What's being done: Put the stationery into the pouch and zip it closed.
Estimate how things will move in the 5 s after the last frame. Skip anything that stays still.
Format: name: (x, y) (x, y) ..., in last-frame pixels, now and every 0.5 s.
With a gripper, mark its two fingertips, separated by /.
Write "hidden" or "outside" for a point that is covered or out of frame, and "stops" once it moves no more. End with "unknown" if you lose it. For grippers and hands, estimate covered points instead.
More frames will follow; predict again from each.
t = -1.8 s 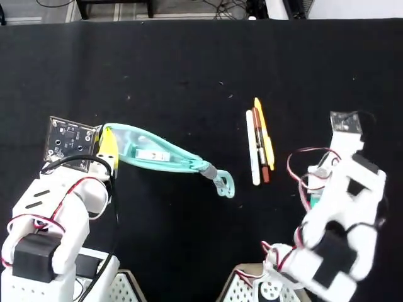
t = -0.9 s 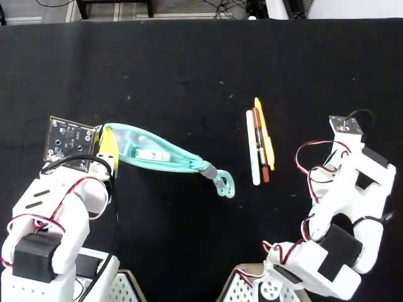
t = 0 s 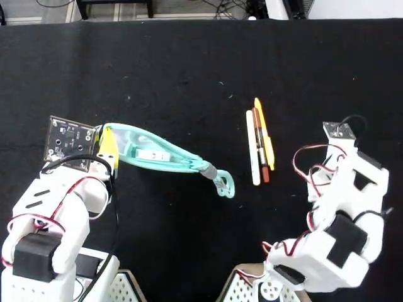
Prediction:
green and white glue stick: hidden (320, 200) hidden (258, 126) (203, 109) (156, 108) (149, 109) (145, 115) (143, 123) (147, 127) (141, 148)
right gripper: (313, 188)/(327, 186) (316, 186)/(331, 185) (306, 167)/(323, 166) (254, 125)/(278, 120) (185, 100)/(208, 89) (137, 99)/(158, 87) (130, 101)/(149, 88) (125, 108)/(145, 93) (125, 119)/(142, 105) (138, 117)/(157, 101) (152, 130)/(176, 103)

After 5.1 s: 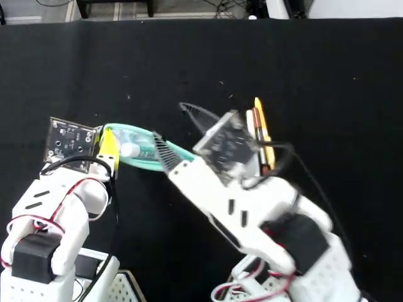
white pen: (253, 147) (253, 147) (253, 147) (256, 145) (259, 143) (257, 141) (255, 139) (253, 138) hidden (327, 227) hidden
brown marker: (261, 145) (261, 145) (261, 145) (263, 143) (267, 142) hidden hidden hidden (267, 138) stops
yellow pen: (265, 134) (265, 134) (265, 134) hidden (275, 134) stops
right gripper: (154, 132)/(180, 104) (264, 93)/(301, 87) (260, 120)/(289, 117) (251, 127)/(269, 123) (251, 125)/(263, 122) (247, 122)/(259, 119) (246, 121)/(255, 119) (256, 124)/(264, 122) (306, 155)/(314, 154) (320, 199)/(328, 198) (317, 191)/(325, 190)

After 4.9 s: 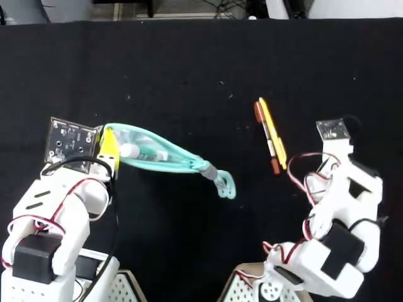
white pen: hidden hidden hidden hidden (298, 146) (219, 142) (164, 120) (166, 126) (168, 133) (170, 138) (167, 139)
right gripper: (317, 193)/(325, 191) (316, 186)/(324, 184) (318, 177)/(326, 176) (321, 167)/(330, 167) (295, 123)/(311, 120) (212, 116)/(230, 104) (146, 95)/(164, 80) (148, 107)/(164, 92) (151, 118)/(164, 104) (153, 129)/(164, 115) (158, 133)/(171, 116)

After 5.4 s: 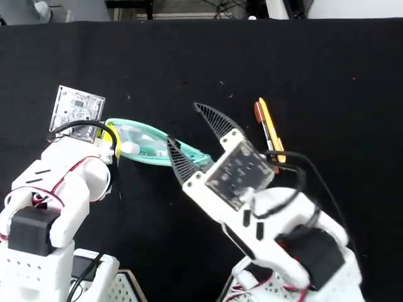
brown marker: (267, 138) (267, 138) (267, 138) hidden hidden hidden hidden hidden hidden (309, 159) hidden
yellow pen: (273, 133) (273, 133) (273, 133) (273, 133) (270, 133) (267, 133) (263, 133) stops
right gripper: (168, 137)/(195, 103) (239, 120)/(270, 108) (276, 113)/(307, 111) (261, 119)/(284, 113) (253, 121)/(271, 114) (250, 120)/(264, 114) (246, 118)/(256, 113) (248, 119)/(256, 115) (251, 118)/(258, 113) (297, 129)/(306, 126) (317, 181)/(326, 180)

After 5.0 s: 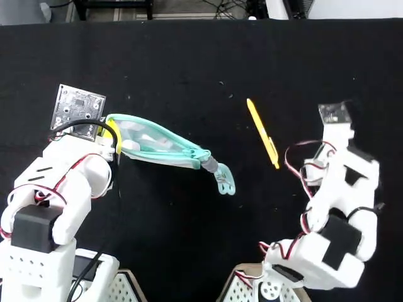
brown marker: hidden hidden hidden hidden hidden hidden hidden (346, 206) hidden (241, 145) (237, 142)
right gripper: (317, 181)/(326, 180) (315, 179)/(323, 177) (312, 170)/(320, 168) (312, 163)/(320, 161) (318, 161)/(326, 159) (319, 164)/(327, 161) (321, 166)/(329, 163) (332, 168)/(341, 165) (309, 143)/(320, 142) (263, 125)/(279, 118) (237, 120)/(258, 108)

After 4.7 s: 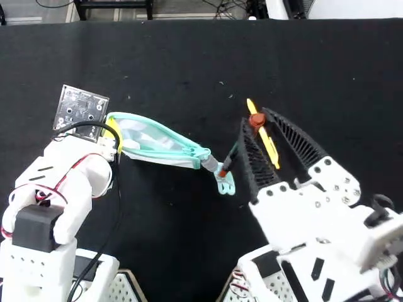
teal mesh zipper pouch: (160, 145) (163, 146) (168, 152) (169, 155) stops
green and white glue stick: (140, 148) (141, 148) (145, 151) (147, 153) stops
white pen: (154, 140) (157, 142) (163, 147) (164, 150) stops
brown marker: (241, 145) (231, 140) (208, 142) (184, 146) (178, 144) (172, 147) (167, 159) stops
yellow pen: (263, 133) (263, 133) (263, 133) (263, 133) (263, 133) (263, 133) (263, 133) (263, 133) hidden hidden (257, 149)
left gripper: (106, 117)/(112, 117) (112, 116)/(117, 116) (123, 118)/(129, 119) (129, 119)/(135, 120) (129, 120)/(135, 121) (129, 120)/(135, 121) (130, 120)/(135, 121) (130, 120)/(135, 121) (127, 119)/(133, 120) stops
right gripper: (244, 118)/(263, 108) (232, 122)/(253, 108) (206, 132)/(224, 114) (175, 140)/(189, 120) (165, 135)/(179, 118) (187, 121)/(206, 106) (254, 92)/(290, 82) (256, 112)/(289, 107) (249, 126)/(270, 123) (248, 132)/(261, 129) (248, 135)/(256, 133)

